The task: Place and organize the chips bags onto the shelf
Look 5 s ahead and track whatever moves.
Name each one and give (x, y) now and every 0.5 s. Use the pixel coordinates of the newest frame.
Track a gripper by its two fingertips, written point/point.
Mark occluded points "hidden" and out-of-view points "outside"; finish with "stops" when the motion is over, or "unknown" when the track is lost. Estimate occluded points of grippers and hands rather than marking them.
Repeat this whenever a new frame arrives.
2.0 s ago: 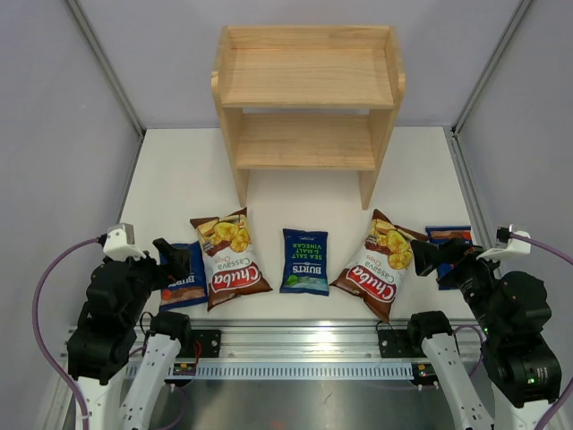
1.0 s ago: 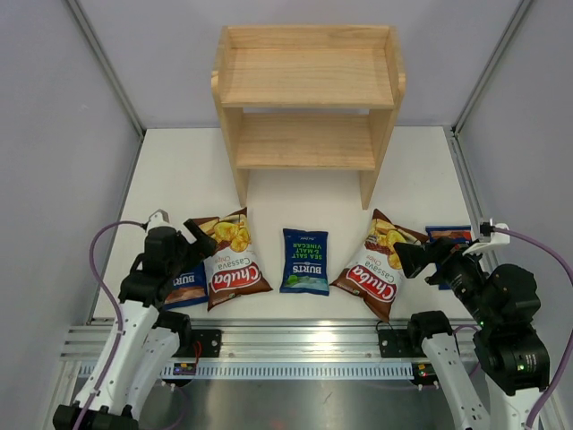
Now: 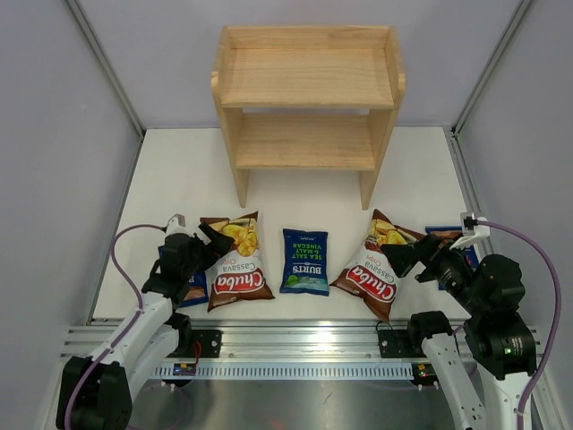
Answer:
brown Chuba cassava chips bag: (236, 260) (236, 258) (234, 255) (229, 244) (221, 238) (214, 233) (217, 235) (228, 235) (270, 223) (295, 187) (284, 160)
robot's left gripper: (213, 253)/(232, 239) (225, 246)/(231, 240) (221, 249)/(225, 243) (213, 236)/(215, 231) (197, 227)/(196, 222) (195, 228)/(194, 223) (200, 229)/(199, 225) (201, 228)/(205, 215) (160, 231)/(179, 220) (164, 242)/(194, 233) (163, 245)/(193, 236)
robot's right gripper: (383, 245)/(407, 244) (379, 244)/(402, 243) (363, 245)/(378, 247) (335, 248)/(342, 253) (272, 286)/(281, 278) (249, 280)/(259, 263) (248, 275)/(256, 264) (257, 272)/(259, 267) (289, 265)/(292, 261) (303, 218)/(307, 217) (294, 183)/(297, 184)

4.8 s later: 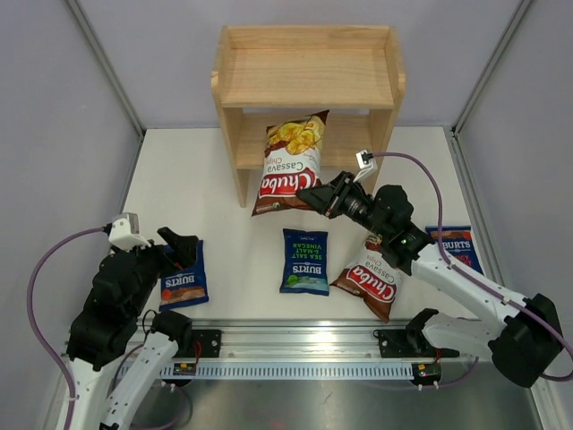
brown Chuba cassava chips bag: (291, 164) (271, 151) (264, 136) (261, 133) (263, 136) stops
robot's right gripper: (298, 193)/(301, 193) (280, 172)/(282, 173) (273, 149)/(274, 151) (269, 149)/(270, 151) (273, 151)/(279, 157) (284, 154)/(289, 158) (282, 147)/(286, 150) (284, 151)/(293, 157) (302, 166)/(319, 174) (361, 198)/(388, 210) (409, 223)/(429, 246)

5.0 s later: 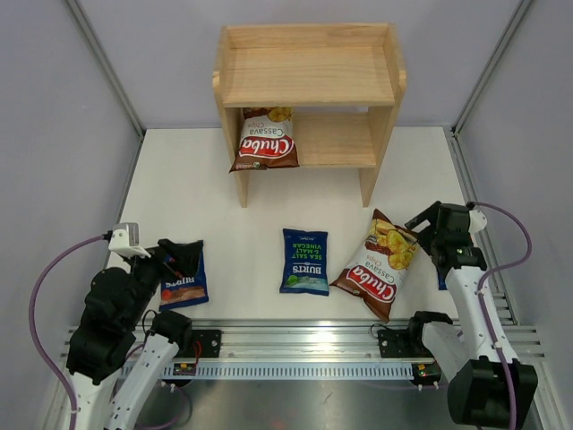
brown Chuba cassava chips bag: (380, 264) (380, 264) (379, 263) (387, 259) (391, 251) (388, 233) (386, 221) (386, 214) (385, 218) (357, 235) (336, 220)
robot's left gripper: (171, 245)/(200, 241) (170, 245)/(200, 243) (170, 245)/(200, 243) (174, 244)/(203, 241) (215, 240)/(239, 242) (277, 254)/(293, 270) (331, 249)/(352, 271) (353, 247)/(369, 274) (356, 255)/(358, 259) (330, 278)/(332, 282) (312, 263)/(314, 264)
robot's right gripper: (411, 224)/(430, 248) (404, 232)/(416, 257) (404, 236)/(408, 246) (408, 236)/(409, 237) (408, 224)/(408, 224) (408, 207)/(408, 207) (412, 191)/(412, 191) (416, 188)/(416, 188) (418, 190)/(417, 191) (418, 180)/(415, 200) (436, 204)/(457, 219)

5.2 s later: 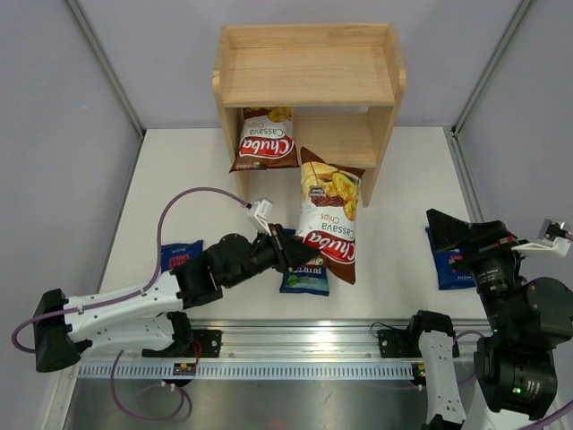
brown Chuba cassava chips bag: (328, 213) (350, 247) (338, 300) (345, 322) (345, 322) (344, 306) (337, 289) (333, 286) (327, 273) (319, 238) (319, 194)
robot's left gripper: (316, 250)/(319, 250) (313, 281)/(313, 285) (291, 325)/(289, 330) (295, 334)/(293, 339) (292, 336)/(290, 341) (295, 289)/(292, 323) (290, 278)/(285, 313) (301, 286)/(288, 320) (293, 294)/(290, 305) (292, 259)/(294, 262) (302, 217)/(308, 215)
robot's right gripper: (432, 210)/(455, 223) (386, 242)/(408, 234) (384, 285)/(397, 253) (381, 324)/(377, 291) (370, 304)/(370, 292) (378, 289)/(378, 289) (381, 274)/(381, 274) (378, 266)/(378, 266) (373, 253)/(379, 233) (433, 229)/(459, 222) (439, 235)/(466, 230)

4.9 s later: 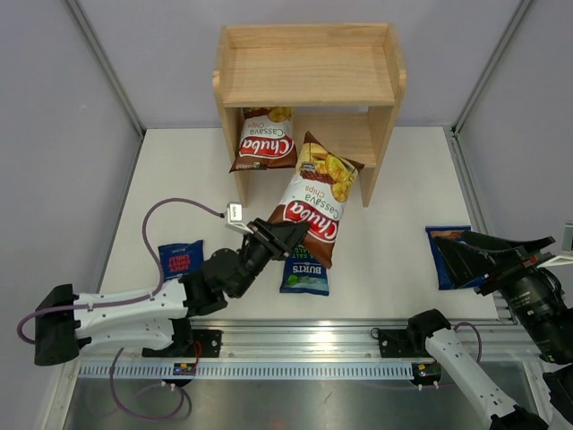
brown Chuba cassava chips bag: (318, 199) (328, 163) (346, 145) (352, 134) (350, 132) stops
robot's left gripper: (301, 223)/(307, 221) (321, 185)/(327, 181) (342, 166)/(348, 161) (346, 149)/(351, 143) (344, 152)/(357, 139) (340, 172)/(361, 154) (324, 204)/(349, 193) (244, 243)/(276, 235) (140, 274)/(154, 244) (154, 277)/(168, 250) (154, 269)/(167, 244)
robot's right gripper: (438, 235)/(465, 230) (441, 244)/(466, 235) (451, 266)/(472, 252) (444, 265)/(462, 250) (436, 264)/(454, 248) (439, 272)/(454, 253) (412, 264)/(429, 249) (391, 256)/(410, 247) (380, 255)/(396, 245) (376, 258)/(389, 243) (375, 258)/(388, 243)

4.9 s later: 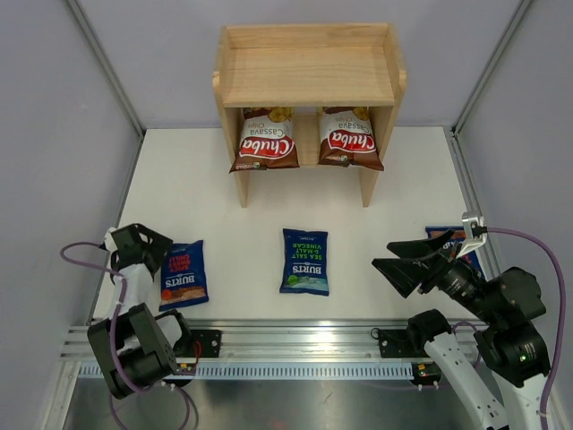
blue Burts spicy sweet chilli bag: (183, 275) (184, 275) (189, 273) (191, 272) (185, 248) (182, 216) (197, 189) (211, 198) (231, 211) (250, 223) (269, 253)
robot's left gripper: (153, 270)/(167, 244) (157, 265)/(169, 245) (171, 259)/(174, 255) (177, 256)/(177, 256) (172, 223)/(172, 223) (175, 194)/(175, 194) (180, 163)/(179, 163) (183, 176)/(183, 176) (188, 179)/(188, 179) (204, 175)/(197, 164) (240, 210)/(233, 234)
robot's right gripper: (375, 258)/(388, 243) (375, 258)/(388, 243) (377, 259)/(391, 242) (375, 258)/(389, 242) (344, 247)/(353, 240) (320, 239)/(322, 236) (265, 255)/(269, 238) (216, 246)/(220, 219) (204, 234)/(204, 223) (238, 246)/(238, 243) (279, 276)/(279, 272)

